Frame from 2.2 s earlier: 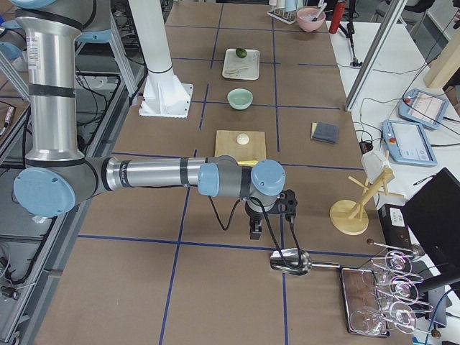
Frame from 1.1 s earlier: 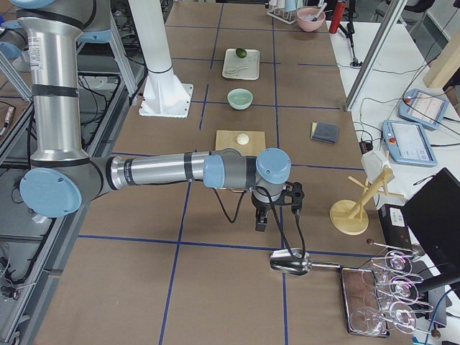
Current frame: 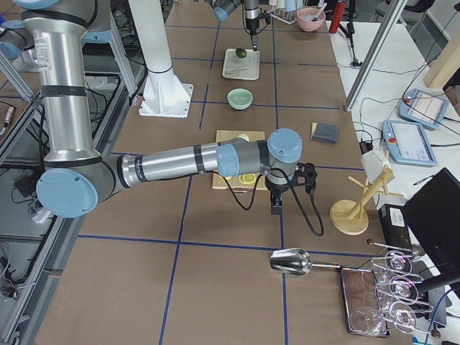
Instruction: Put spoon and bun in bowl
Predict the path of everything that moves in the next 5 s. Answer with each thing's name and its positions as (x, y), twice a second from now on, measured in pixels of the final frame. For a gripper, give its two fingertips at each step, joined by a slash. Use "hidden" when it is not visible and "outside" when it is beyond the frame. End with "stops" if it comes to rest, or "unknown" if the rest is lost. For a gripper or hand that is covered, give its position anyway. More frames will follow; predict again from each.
white spoon: (237, 70) (237, 70) (237, 70) (237, 70) (237, 70) (237, 69) (237, 69) (240, 67) (247, 70) (256, 74) (258, 77)
robot's left gripper: (254, 44)/(255, 50) (245, 57)/(247, 64) (243, 63)/(245, 70) (241, 65)/(243, 72) (241, 66)/(243, 72) (241, 68)/(242, 71) (241, 67)/(242, 69) (243, 65)/(244, 67) (256, 65)/(257, 66) (262, 75)/(263, 76) (259, 81)/(260, 82)
robot's right gripper: (274, 186)/(274, 210) (274, 170)/(274, 192) (276, 150)/(273, 170) (274, 136)/(271, 155) (274, 131)/(271, 150) (275, 129)/(272, 148) (275, 129)/(272, 148) (272, 129)/(269, 146) (264, 125)/(262, 141) (253, 127)/(251, 142) (246, 129)/(245, 142)

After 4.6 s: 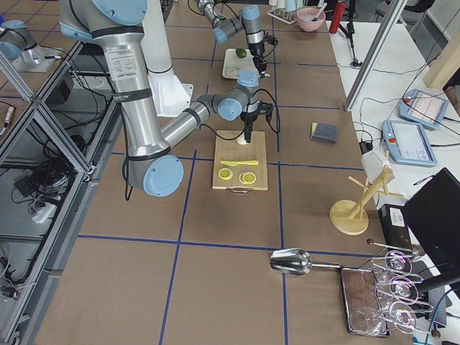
white spoon: (259, 75) (257, 78) (256, 80) (254, 82) (254, 82) (253, 83) (253, 86) (252, 90) (251, 92) (250, 94) (249, 95)
round white bun: (243, 139) (243, 139) (243, 139) (243, 139) (243, 139) (243, 138) (245, 134) (246, 131) (245, 122) (244, 112) (242, 102)
robot's left gripper: (261, 77)/(262, 78) (258, 82)/(259, 83) (258, 83)/(259, 83) (257, 83)/(258, 84) (256, 84)/(258, 84) (256, 84)/(257, 85) (256, 90)/(257, 91) (254, 91)/(255, 92) (252, 88)/(255, 89) (249, 72)/(254, 77) (261, 52)/(263, 59)
robot's right gripper: (250, 128)/(248, 142) (246, 129)/(245, 142) (246, 130)/(244, 142) (245, 132)/(244, 143) (243, 133)/(241, 144) (242, 135)/(241, 141) (242, 132)/(242, 134) (244, 131)/(244, 132) (245, 128)/(245, 130) (246, 117)/(246, 118) (242, 102)/(241, 103)

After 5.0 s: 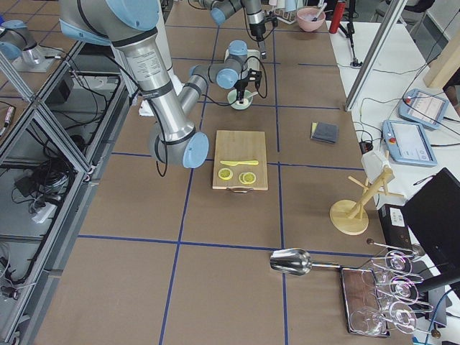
robot's left gripper: (262, 51)/(264, 58) (271, 33)/(271, 42) (276, 21)/(275, 30) (277, 18)/(276, 27) (278, 17)/(277, 26) (280, 10)/(277, 20) outside/(276, 9) outside/(271, 1) outside outside outside
robot's right gripper: (241, 101)/(241, 103) (239, 94)/(239, 96) (240, 88)/(239, 95) (241, 84)/(238, 96) (241, 84)/(238, 96) (241, 83)/(238, 95) (241, 79)/(238, 92) (250, 88)/(249, 102) (262, 115)/(264, 131) (266, 152)/(270, 171) (262, 193)/(268, 215)

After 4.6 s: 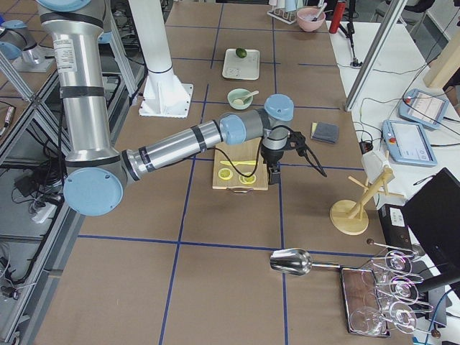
robot's right gripper: (265, 164)/(270, 183) (260, 201)/(266, 225) (257, 222)/(262, 249) (253, 228)/(257, 255) (253, 227)/(257, 254) (256, 227)/(259, 254) stops

